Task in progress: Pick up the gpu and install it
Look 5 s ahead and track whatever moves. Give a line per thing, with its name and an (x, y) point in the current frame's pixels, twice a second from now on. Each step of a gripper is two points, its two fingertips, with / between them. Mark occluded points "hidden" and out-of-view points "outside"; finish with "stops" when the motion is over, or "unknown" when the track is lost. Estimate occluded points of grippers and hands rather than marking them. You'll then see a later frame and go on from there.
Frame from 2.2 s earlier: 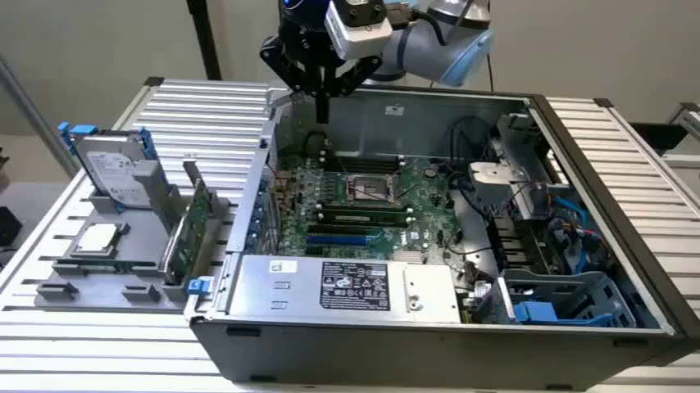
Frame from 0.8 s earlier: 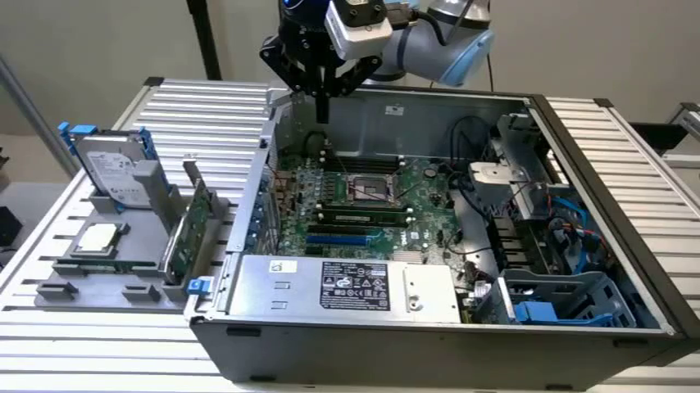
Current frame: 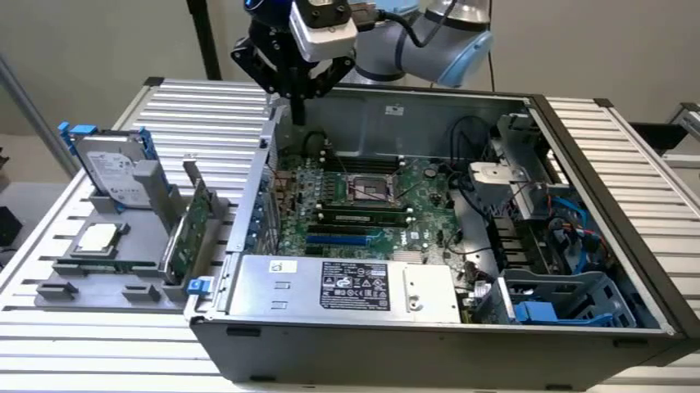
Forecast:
gripper: (301, 123)/(301, 123) (282, 124)/(282, 124) (263, 127)/(263, 127) (244, 130)/(244, 130) (225, 134)/(225, 134) (206, 137)/(206, 137) (187, 141)/(187, 141) (171, 144)/(171, 144) (165, 150)/(165, 150) stops

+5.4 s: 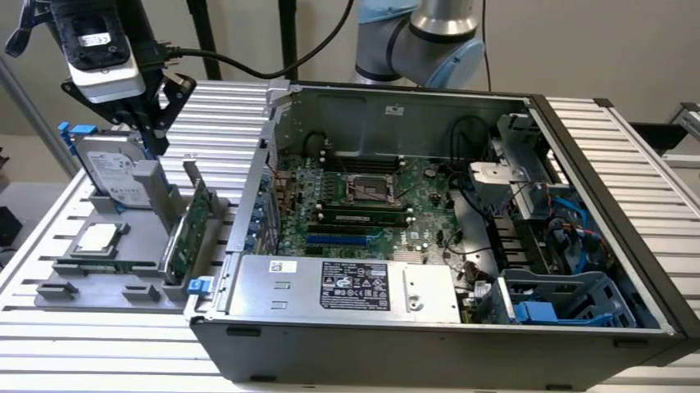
gripper: (163, 154)/(163, 154) (163, 154)/(163, 154) (195, 147)/(122, 144) (192, 151)/(120, 147) (188, 157)/(117, 154) (189, 165)/(118, 162) (190, 174)/(120, 170) (190, 185)/(120, 181) (191, 195)/(122, 191) (199, 201)/(131, 197) (204, 206)/(136, 202)

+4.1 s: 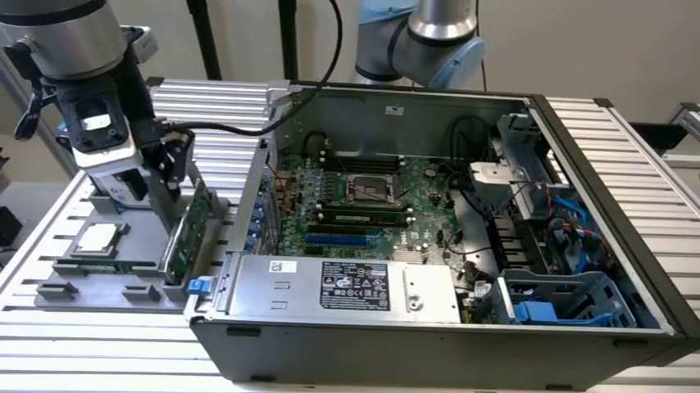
gripper: (192, 196)/(123, 192) (201, 202)/(133, 198) (204, 207)/(137, 202) (207, 209)/(141, 205) (204, 210)/(140, 206) (203, 213)/(140, 210) (206, 217)/(144, 215) (208, 222)/(147, 219) (211, 226)/(151, 223) stops

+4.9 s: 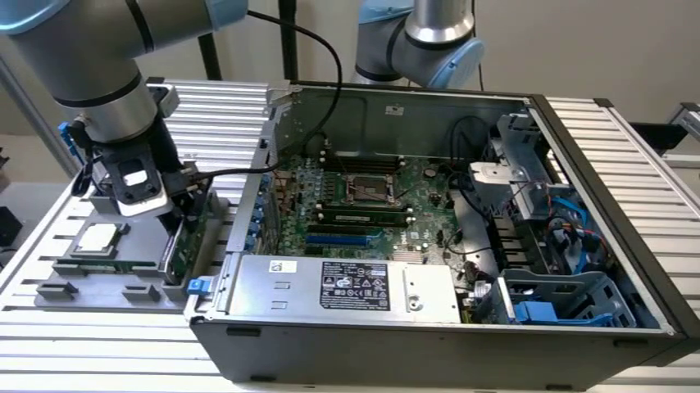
gripper: (212, 227)/(152, 224) (213, 228)/(153, 225) (202, 230)/(167, 228) (187, 232)/(187, 232) (187, 232)/(187, 232) (187, 232)/(187, 232) (185, 233)/(185, 233) (182, 233)/(182, 233) (185, 236)/(185, 236) (191, 237)/(191, 237) (191, 236)/(191, 236)

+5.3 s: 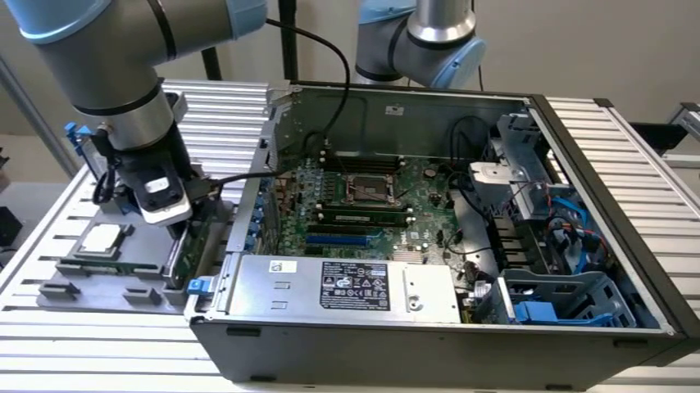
green graphics card: (189, 235) (190, 235) (190, 235) (190, 234) (186, 228) (182, 223) (178, 217) (176, 210) (176, 200) (175, 190) (175, 179)
gripper: (191, 236)/(191, 236) (192, 236)/(192, 236) (192, 236)/(192, 236) (192, 235)/(192, 235) (190, 231)/(190, 231) (186, 223)/(186, 223) (181, 211)/(181, 211) (176, 200)/(176, 200) (171, 187)/(171, 187) (166, 174)/(166, 174) (168, 161)/(168, 161)

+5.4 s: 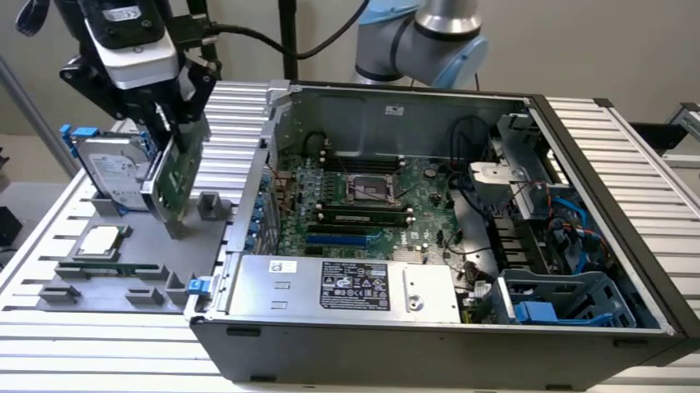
green graphics card: (175, 171) (190, 160) (206, 151) (226, 146) (248, 145) (272, 149) (297, 153) (322, 158) (346, 164) (368, 169) (384, 172)
gripper: (178, 151)/(178, 151) (192, 136)/(192, 136) (209, 122)/(209, 122) (231, 120)/(231, 120) (255, 121)/(255, 121) (278, 123)/(278, 123) (302, 129)/(302, 129) (325, 136)/(325, 136) (347, 142)/(347, 142) (368, 146)/(368, 146) (385, 151)/(385, 151)

